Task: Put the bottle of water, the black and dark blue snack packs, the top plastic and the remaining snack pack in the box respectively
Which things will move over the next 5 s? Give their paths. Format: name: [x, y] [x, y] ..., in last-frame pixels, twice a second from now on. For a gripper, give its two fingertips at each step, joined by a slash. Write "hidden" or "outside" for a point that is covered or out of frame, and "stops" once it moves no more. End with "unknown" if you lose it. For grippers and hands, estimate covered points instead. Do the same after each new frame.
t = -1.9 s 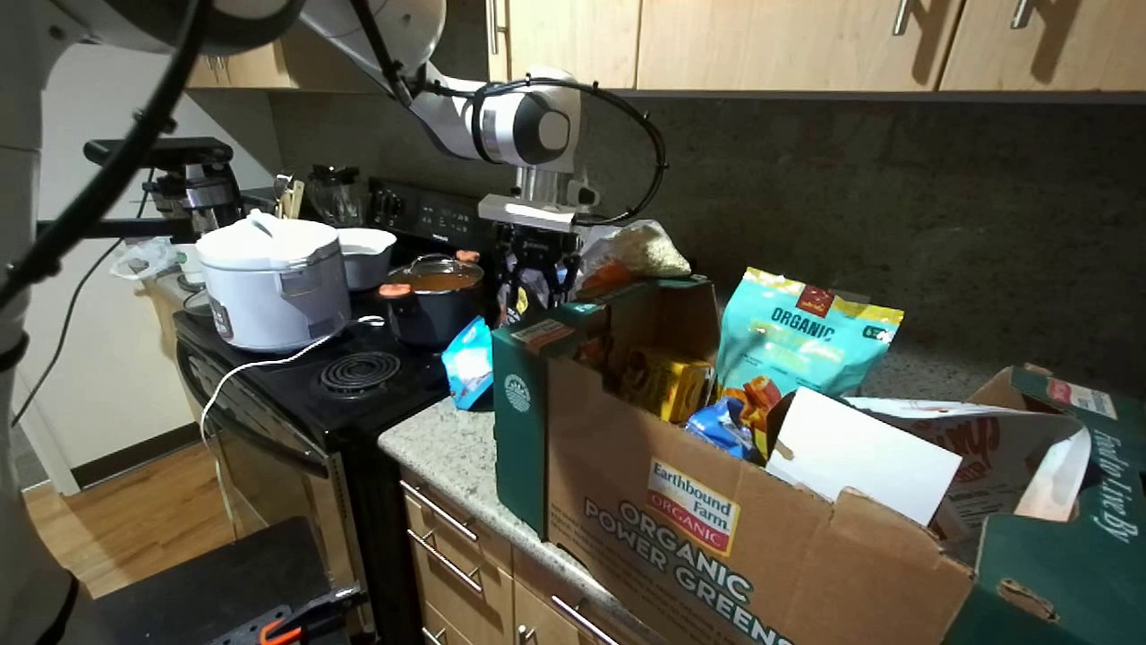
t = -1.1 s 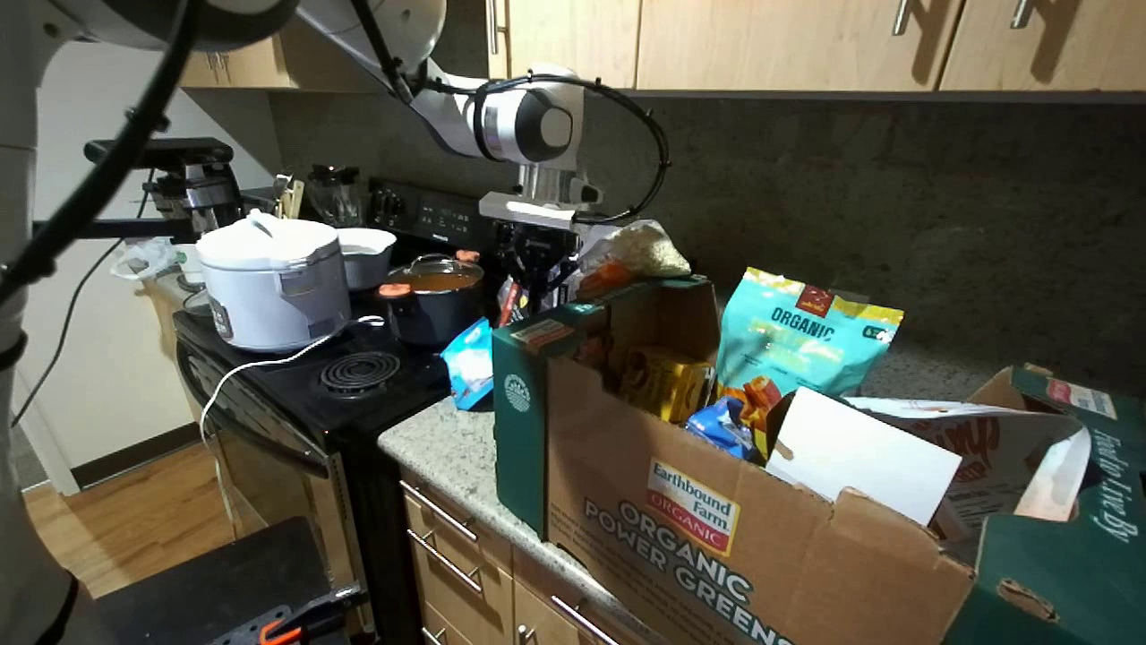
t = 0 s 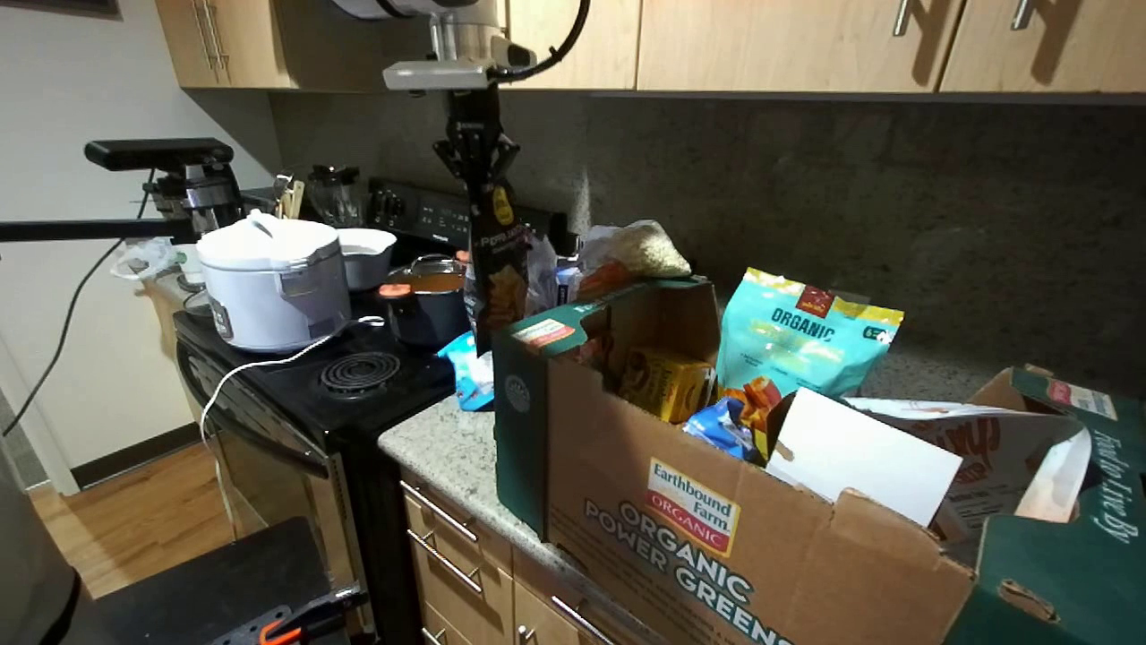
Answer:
black Sonoma crisps pack: [500, 265] [521, 233] [544, 191] [573, 151] [609, 148] [666, 176] [705, 221] [738, 267] [757, 310] [754, 321] [766, 333]
gripper: [483, 209]/[482, 208] [502, 170]/[500, 170] [535, 107]/[534, 108] [561, 52]/[560, 53] [600, 46]/[599, 46] [662, 68]/[661, 69] [702, 125]/[702, 125] [687, 196]/[688, 195] [696, 241]/[697, 241] [697, 249]/[698, 249] [690, 256]/[691, 256]

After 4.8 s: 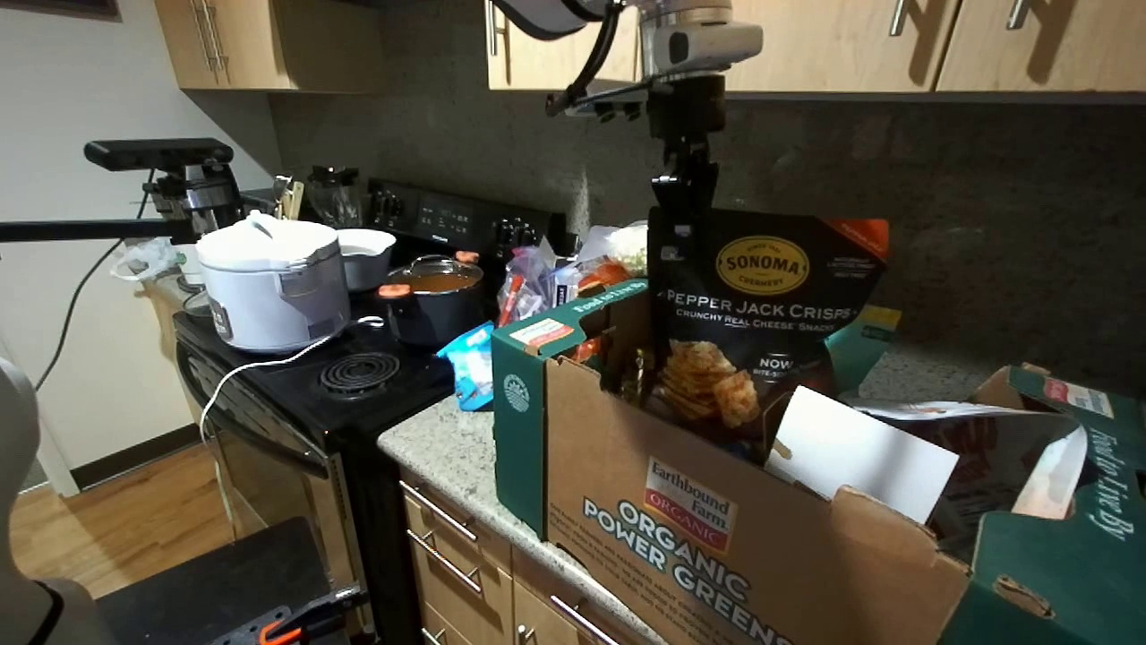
black Sonoma crisps pack: [756, 328] [781, 340] [821, 351] [862, 363] [893, 375] [863, 393] [833, 411] [813, 423] stops
gripper: [690, 255]/[691, 255] [713, 257]/[713, 256] [756, 264]/[757, 264] [813, 270]/[814, 269] [858, 294]/[859, 294] [843, 335]/[844, 334] [828, 342]/[836, 337] [782, 302]/[814, 279] [690, 264]/[725, 234] [625, 257]/[653, 227] [590, 262]/[604, 231]

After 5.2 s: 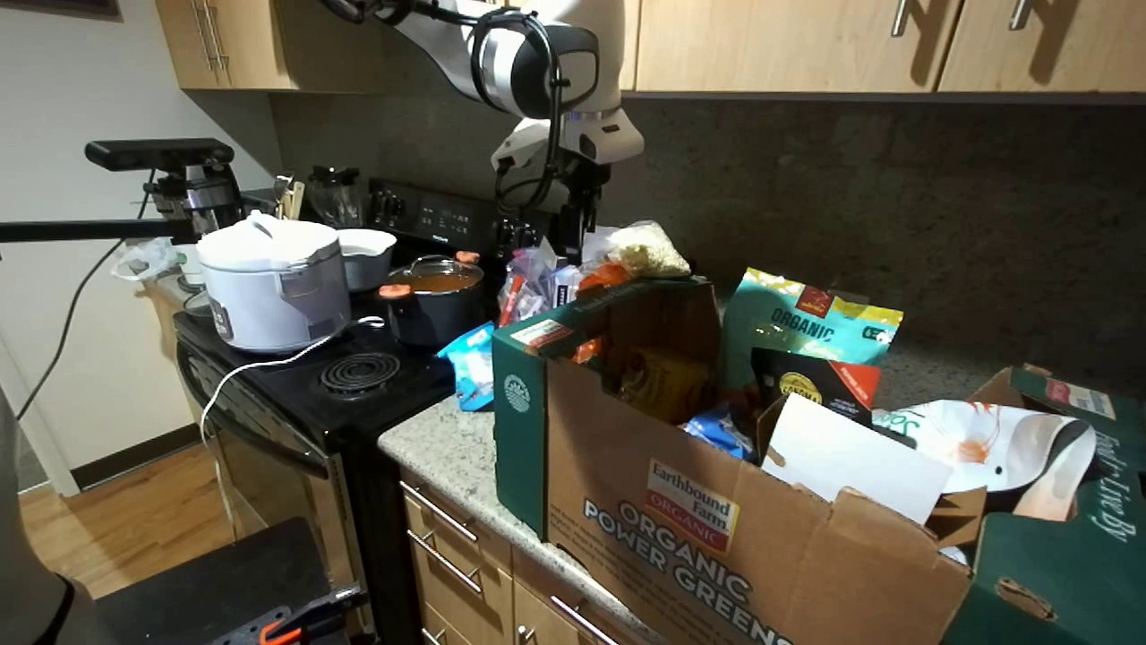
clear zip bag of pale snacks: [636, 251] [636, 251] [636, 251] [636, 251] [636, 251] [636, 251] [637, 251] [642, 248] [650, 240] [660, 225] [670, 210]
gripper: [577, 262]/[589, 231] [570, 262]/[581, 231] [571, 267]/[581, 236] [565, 266]/[573, 237] [561, 283]/[565, 254] [569, 282]/[568, 254] [579, 271]/[577, 251] [590, 248]/[589, 245] [627, 202]/[627, 202] [665, 164]/[665, 164] [670, 155]/[670, 154]

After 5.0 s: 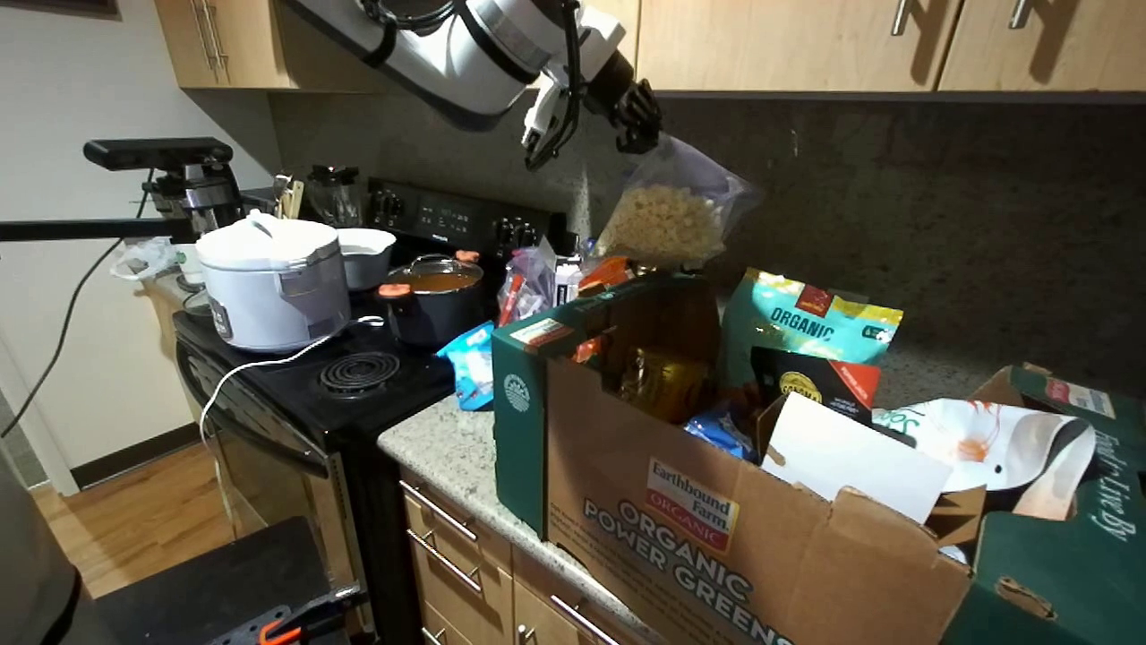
clear zip bag of pale snacks: [670, 210] [682, 259] [692, 320] [689, 357] [688, 376] [679, 371] [669, 369] stops
gripper: [670, 155]/[670, 154] [676, 198]/[676, 197] [698, 255]/[698, 254] [678, 325]/[678, 325] [655, 353]/[669, 341] [617, 305]/[650, 273] [536, 274]/[559, 244] [490, 276]/[504, 251] [478, 305]/[484, 283] [479, 306]/[486, 284] [483, 318]/[496, 295]

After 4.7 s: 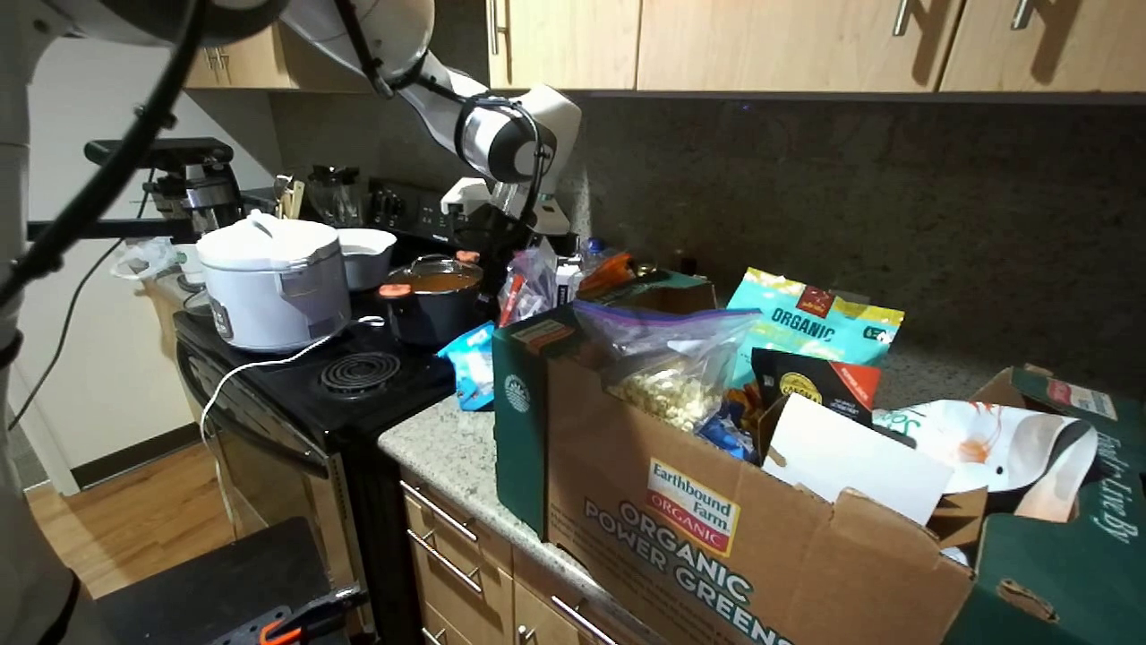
light blue snack pack: [473, 367] [473, 367] [473, 367] [473, 367] [475, 369] [475, 369] [473, 367] [468, 358] [450, 330] [427, 294] [426, 277]
gripper: [481, 310]/[489, 287] [485, 324]/[500, 300] [483, 353]/[506, 330] [484, 367]/[512, 347] [489, 392]/[520, 374] [495, 389]/[525, 371] [495, 387]/[509, 380] [496, 374]/[496, 374] [470, 338]/[471, 338] [455, 297]/[455, 297] [451, 276]/[452, 276]

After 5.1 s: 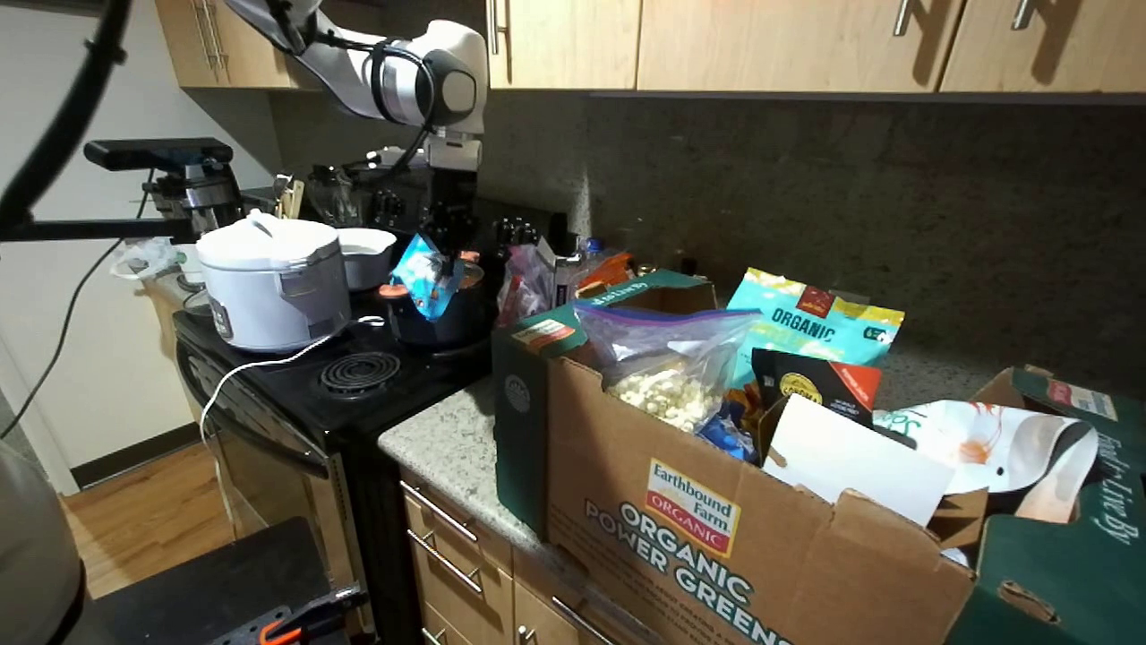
light blue snack pack: [426, 276] [429, 257] [439, 249] [463, 244] [473, 249] [498, 241] [563, 250] [625, 298] [648, 353] [647, 379] [642, 395]
gripper: [451, 273]/[451, 273] [446, 249]/[446, 249] [457, 236]/[457, 236] [477, 234]/[478, 234] [485, 239]/[486, 239] [495, 235]/[495, 235] [575, 226]/[576, 226] [633, 292]/[633, 292] [646, 370]/[647, 370] [654, 412]/[655, 411] [631, 394]/[673, 388]

